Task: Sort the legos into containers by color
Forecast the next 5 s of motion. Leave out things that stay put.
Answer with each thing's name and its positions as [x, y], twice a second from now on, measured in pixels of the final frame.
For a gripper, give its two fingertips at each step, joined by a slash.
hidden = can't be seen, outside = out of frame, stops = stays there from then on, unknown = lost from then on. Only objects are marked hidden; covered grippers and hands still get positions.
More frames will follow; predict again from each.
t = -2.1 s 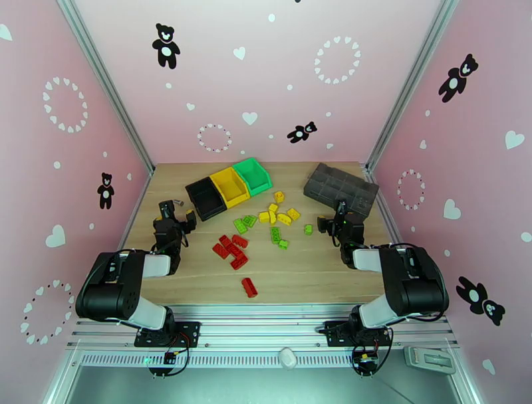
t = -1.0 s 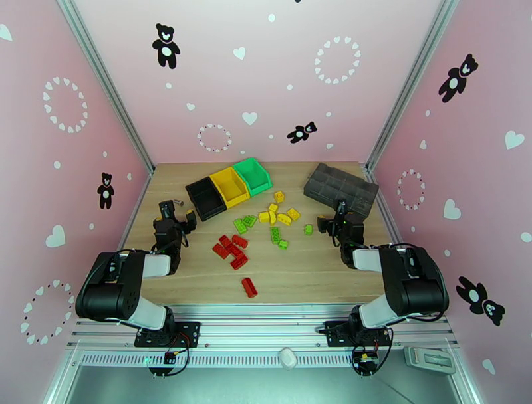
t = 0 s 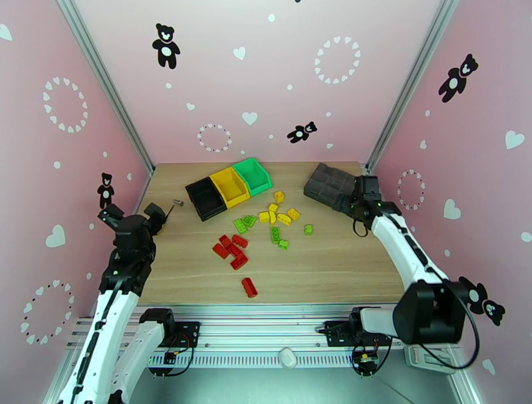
long red lego brick: [249, 288] [249, 288] [249, 288] [249, 288] [254, 276] [258, 238] [257, 200] [254, 176] [248, 173] stops
left gripper: [114, 216]/[152, 213] [148, 236]/[175, 225] [181, 256]/[197, 238] [171, 270]/[185, 249] [183, 267]/[196, 244] [207, 245]/[221, 223] [227, 217]/[240, 198] [235, 197]/[247, 178] [232, 199]/[245, 181] [230, 213]/[248, 201] [232, 227]/[252, 218]
right gripper: [340, 200]/[366, 206] [293, 239]/[314, 237] [245, 279]/[262, 269] [241, 291]/[256, 284] [249, 278]/[259, 274] [253, 237]/[263, 236] [253, 197]/[262, 200] [251, 172]/[260, 179] [250, 168]/[263, 180] [257, 177]/[273, 186] [272, 208]/[289, 212]

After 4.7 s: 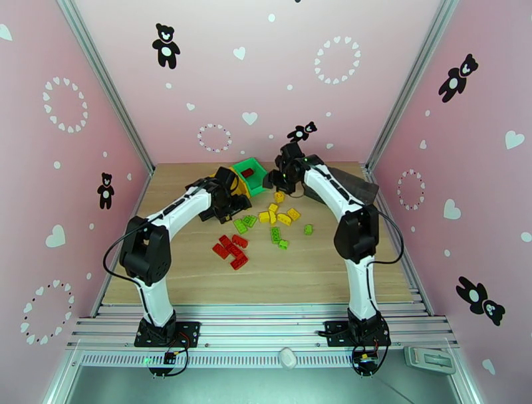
long green lego brick: [275, 235] [275, 235] [275, 235] [275, 235] [273, 234] [248, 208] [230, 186] [232, 189] hidden hidden [233, 190]
left gripper: [228, 219]/[247, 209] [236, 233]/[256, 225] [263, 237]/[281, 233] [268, 238]/[283, 235] [269, 235]/[278, 234] [243, 209]/[253, 207] [225, 187]/[235, 185] [224, 188]/[237, 182] [229, 199]/[245, 193] [225, 227]/[244, 222] [197, 250]/[214, 235]
right gripper: [266, 186]/[283, 192] [277, 227]/[295, 229] [301, 241]/[321, 245] [307, 245]/[327, 250] [304, 244]/[325, 249] [283, 231]/[303, 235] [268, 222]/[287, 225] [271, 223]/[289, 224] [277, 225]/[295, 227] [281, 238]/[300, 239] [242, 257]/[258, 247]

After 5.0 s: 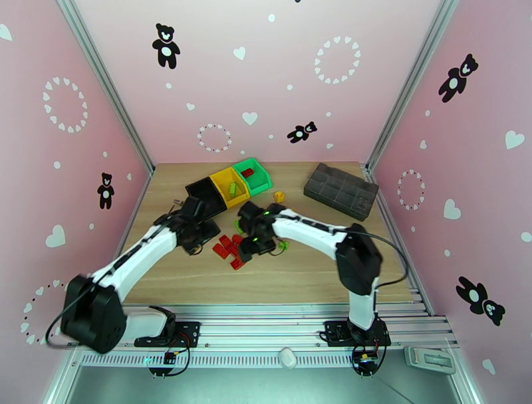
red lego brick: [239, 262] [239, 262] [240, 262] [250, 259] [269, 227] [261, 209] [254, 191] [250, 181] stops
red lego brick: [235, 251] hidden hidden hidden [251, 248] stops
left gripper: [197, 250]/[214, 235] [180, 278]/[198, 258] [182, 278]/[199, 258] [191, 258]/[208, 241] [224, 229]/[241, 214] [225, 216]/[241, 201] [226, 204]/[241, 189] [220, 208]/[235, 192] [206, 231]/[222, 214] [198, 244]/[216, 226] [200, 246]/[217, 229]
right gripper: [242, 257]/[258, 247] [231, 270]/[244, 256] [235, 266]/[244, 258] [245, 262]/[253, 254] [263, 229]/[273, 224] [259, 204]/[271, 207] [255, 179]/[268, 190] [250, 183]/[265, 192] [244, 220]/[261, 218] [242, 241]/[258, 233] [244, 243]/[258, 237]

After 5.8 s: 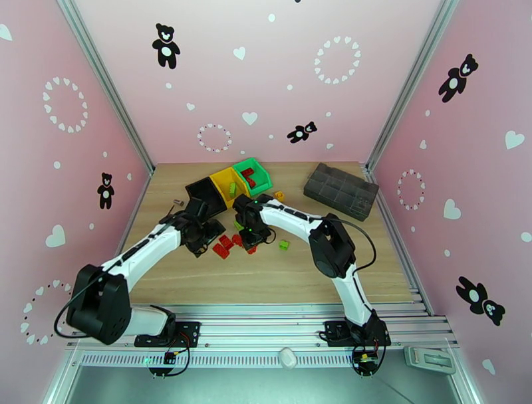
red lego brick: [252, 247] [267, 219] [263, 188] [257, 177] [258, 182] hidden hidden [258, 182] stops
red lego brick: [239, 241] [239, 241] [239, 241] [239, 241] [239, 241] [239, 241] [239, 241] [239, 241] [241, 242] [245, 231] [249, 205]
left gripper: [202, 250]/[219, 233] [228, 224]/[243, 208] [237, 200]/[249, 183] [230, 194]/[242, 177] [218, 212]/[232, 195] [202, 241]/[217, 223] [191, 262]/[208, 242] [191, 266]/[207, 246] [193, 260]/[209, 240] [203, 242]/[218, 224] [219, 217]/[232, 199]
right gripper: [247, 247]/[257, 244] [264, 216]/[272, 219] [261, 185]/[268, 190] [255, 168]/[264, 178] [250, 181]/[264, 190] [240, 215]/[255, 212] [235, 240]/[249, 229] [237, 245]/[245, 236] [239, 245]/[246, 237] [243, 231]/[250, 227] [247, 202]/[256, 204]

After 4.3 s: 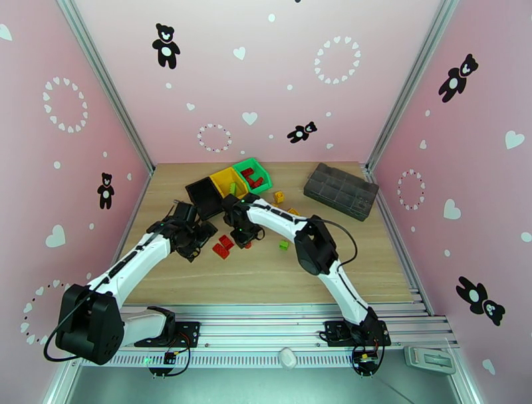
red lego brick: [244, 243] [248, 217] [252, 191] [253, 179] stops
red lego brick: [220, 251] [220, 251] [220, 251] [220, 251] [220, 251] [220, 251] [221, 251] [221, 251] [224, 247] [229, 240] [234, 232]
left gripper: [195, 254]/[211, 235] [212, 229]/[226, 210] [228, 203]/[240, 185] [231, 201]/[243, 185] [221, 223]/[236, 210] [212, 243]/[229, 232] [213, 247]/[228, 237] [213, 252]/[227, 242] [216, 251]/[228, 241] [223, 242]/[232, 234] [228, 234]/[237, 227]
right gripper: [241, 245]/[248, 238] [245, 216]/[253, 214] [249, 186]/[259, 191] [250, 177]/[262, 184] [249, 186]/[263, 193] [248, 196]/[265, 202] [252, 206]/[269, 211] [256, 216]/[273, 221] [257, 222]/[273, 227] [254, 224]/[270, 231] [252, 225]/[267, 233]

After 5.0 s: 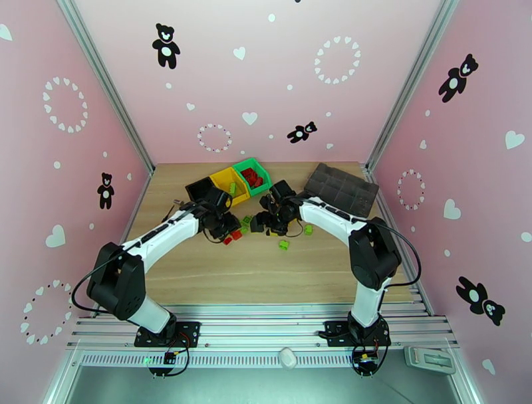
red lego brick: [234, 233] [244, 222] [248, 217] [255, 198] [259, 184] [257, 180] stops
red lego brick: [224, 238] [224, 238] [224, 238] [224, 238] [224, 238] [224, 238] [224, 238] [224, 238] [224, 238] [229, 229] [237, 218]
left gripper: [228, 235]/[236, 228] [237, 224]/[245, 217] [239, 219]/[246, 212] [226, 214]/[238, 202] [214, 218]/[230, 203] [206, 232]/[224, 221] [209, 239]/[226, 228] [215, 243]/[229, 232] [219, 239]/[227, 233] [223, 230]/[231, 224] [232, 220]/[238, 213]
right gripper: [252, 226]/[268, 234] [247, 216]/[258, 227] [247, 212]/[253, 221] [254, 195]/[259, 203] [256, 178]/[263, 186] [253, 171]/[265, 180] [253, 176]/[268, 184] [254, 190]/[270, 198] [258, 200]/[274, 208] [248, 214]/[260, 222] [243, 211]/[253, 223]

